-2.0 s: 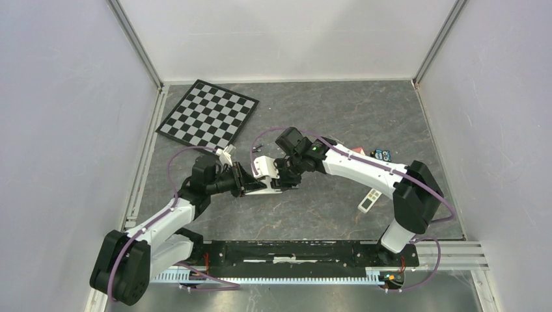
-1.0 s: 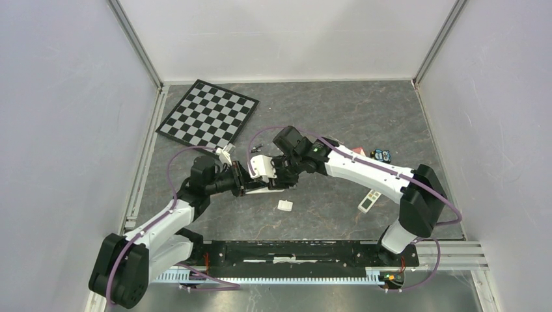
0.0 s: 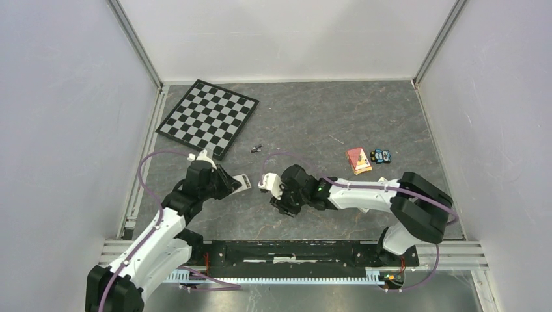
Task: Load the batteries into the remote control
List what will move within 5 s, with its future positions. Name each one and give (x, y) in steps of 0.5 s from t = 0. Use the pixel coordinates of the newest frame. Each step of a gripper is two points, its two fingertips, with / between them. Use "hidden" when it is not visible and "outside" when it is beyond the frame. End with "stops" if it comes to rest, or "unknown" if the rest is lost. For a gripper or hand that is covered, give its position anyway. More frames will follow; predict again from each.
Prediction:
short white remote control: (234, 185) (235, 184) (237, 183) (254, 189) (261, 193) stops
small square white battery cover: hidden hidden hidden (297, 180) (293, 175) (286, 165) (279, 155) (279, 149) (279, 143) (276, 146) (277, 149)
robot's left gripper: (237, 185)/(239, 184) (234, 187)/(236, 185) (240, 183)/(243, 182) (262, 190)/(264, 189) (255, 199)/(265, 193) (233, 192)/(253, 183) (255, 158)/(265, 152) (276, 143)/(268, 138) (282, 143)/(269, 139) (278, 142)/(278, 142) (279, 146)/(279, 146)
robot's right gripper: (280, 212)/(282, 205) (279, 209)/(279, 209) (281, 202)/(281, 202) (293, 171)/(293, 171) (288, 177)/(288, 177) (282, 174)/(282, 174) (278, 150)/(278, 150) (285, 134)/(285, 134) (283, 135)/(283, 135) (281, 139)/(281, 139) (286, 147)/(282, 146)

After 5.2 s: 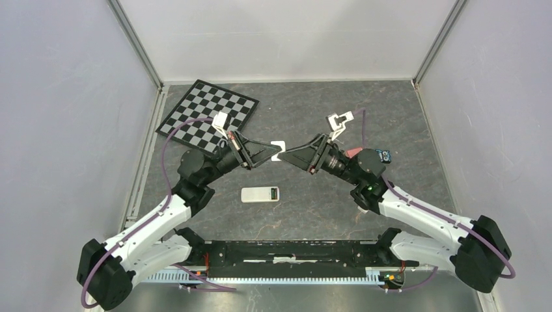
small square white battery cover: (278, 151) (279, 152) (280, 159) (280, 178) (278, 195) (273, 194) stops
robot's left gripper: (281, 146)/(281, 146) (282, 147)/(282, 147) (280, 152)/(281, 149) (243, 182)/(257, 174) (234, 206)/(247, 197) stops
robot's right gripper: (278, 154)/(279, 152) (279, 154)/(280, 153) (280, 159)/(280, 159) (282, 187)/(282, 187) (277, 196)/(277, 196) (273, 195)/(273, 195) stops

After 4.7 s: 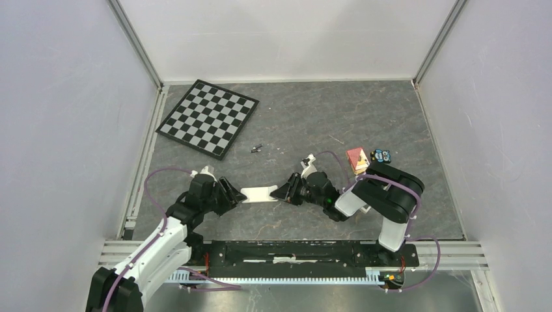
short white remote control: (260, 195) (260, 195) (260, 195) (260, 195) (260, 195) (258, 195) (257, 194) (256, 194) (256, 194) (256, 190) (281, 165)
robot's left gripper: (236, 204)/(245, 197) (235, 204)/(245, 197) (233, 204)/(244, 196) (232, 204)/(243, 195) (235, 202)/(246, 194) (240, 201)/(247, 197) (240, 201)/(245, 197) (223, 183)/(241, 172) (197, 168)/(217, 155) (190, 171)/(211, 159) (188, 171)/(209, 159)
robot's right gripper: (271, 193)/(274, 194) (271, 193)/(276, 194) (276, 191)/(282, 192) (277, 188)/(281, 188) (276, 191)/(280, 191) (274, 191)/(275, 191) (272, 189)/(273, 189) (266, 182)/(285, 170) (258, 202)/(260, 180) (257, 199)/(258, 183) (279, 167)/(287, 158)

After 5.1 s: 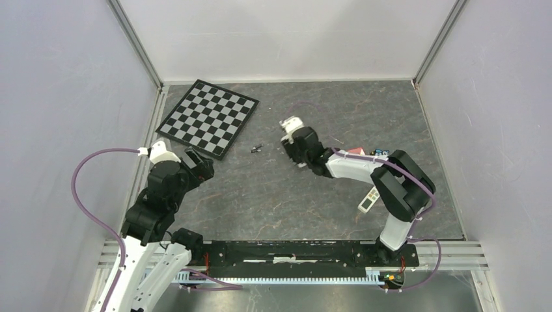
short white remote control: (295, 153) (325, 141) (325, 141) (325, 141) (325, 141) (325, 141) (325, 141) hidden hidden (325, 141) (325, 141)
long slim white remote control: (373, 195) (373, 195) (373, 195) (373, 195) (372, 195) (343, 180) (302, 158) (286, 148) (285, 147) (268, 146) (259, 153)
narrow white battery cover: hidden hidden hidden hidden hidden hidden hidden hidden hidden (273, 133) (269, 143)
robot's left gripper: (189, 171)/(210, 160) (200, 171)/(222, 162) (205, 170)/(226, 163) (210, 174)/(232, 169) (214, 173)/(234, 169) (238, 173)/(254, 171) (262, 163)/(267, 165) (286, 163)/(289, 168) (290, 164)/(291, 168) (261, 158)/(267, 164) (244, 163)/(250, 171)
robot's right gripper: (293, 152)/(303, 146) (321, 141)/(332, 140) (328, 139)/(347, 139) (373, 176)/(392, 186) (375, 183)/(381, 188) (348, 162)/(354, 165) (296, 139)/(298, 138) (285, 131)/(285, 129) (284, 131)/(283, 128) (282, 117)/(299, 111) (273, 149)/(289, 140)

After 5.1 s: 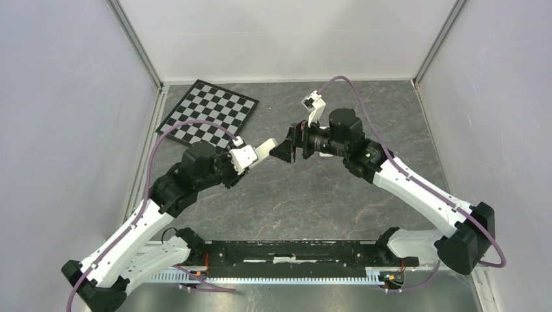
long slim white remote control: (257, 155) (260, 156) (266, 149) (275, 134) (274, 128) (271, 132) (272, 136) (275, 141) stops
narrow white battery cover: (267, 147) hidden hidden (291, 135) (292, 130) (289, 135) (289, 139) (291, 146) stops
robot's left gripper: (245, 161)/(250, 169) (246, 163)/(250, 173) (240, 151)/(256, 173) (253, 145)/(268, 150) (273, 131)/(278, 132) (271, 129)/(273, 129) (272, 132)/(272, 131) (275, 137)/(276, 136) (275, 138)/(277, 137) (272, 140)/(274, 139) (271, 139)/(273, 137)
robot's right gripper: (271, 151)/(286, 142) (262, 157)/(271, 151) (267, 152)/(269, 151) (285, 130)/(287, 130) (284, 127)/(284, 127) (280, 133)/(280, 133) (279, 137)/(280, 136) (286, 138)/(287, 138) (288, 141)/(288, 140) (287, 144)/(291, 142) (285, 150)/(291, 151)

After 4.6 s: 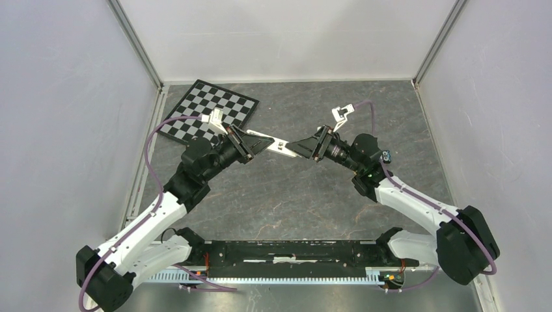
long slim white remote control: (273, 143) (271, 142) (270, 142) (266, 143) (250, 149) (246, 159) (257, 171) (263, 184) (262, 176) (261, 168) (229, 162)
narrow white battery cover: (292, 149) (293, 149) (294, 150) (293, 151) (296, 171) (298, 192) (297, 196) hidden (297, 196) stops
robot's left gripper: (271, 140)/(273, 139) (271, 139)/(273, 138) (268, 140)/(270, 139) (266, 140)/(269, 139) (248, 148)/(251, 147) (247, 155)/(251, 156) (258, 167)/(261, 169) (266, 181)/(268, 185) (267, 166)/(270, 176) (264, 156)/(265, 158) (213, 150)/(217, 149)
robot's right gripper: (286, 145)/(291, 144) (286, 152)/(291, 153) (290, 151)/(295, 153) (292, 150)/(292, 150) (299, 167)/(299, 167) (301, 195)/(302, 195) (289, 183)/(299, 175) (277, 199)/(274, 179) (267, 188)/(267, 186) (266, 184)/(267, 173) (258, 150)/(266, 144)

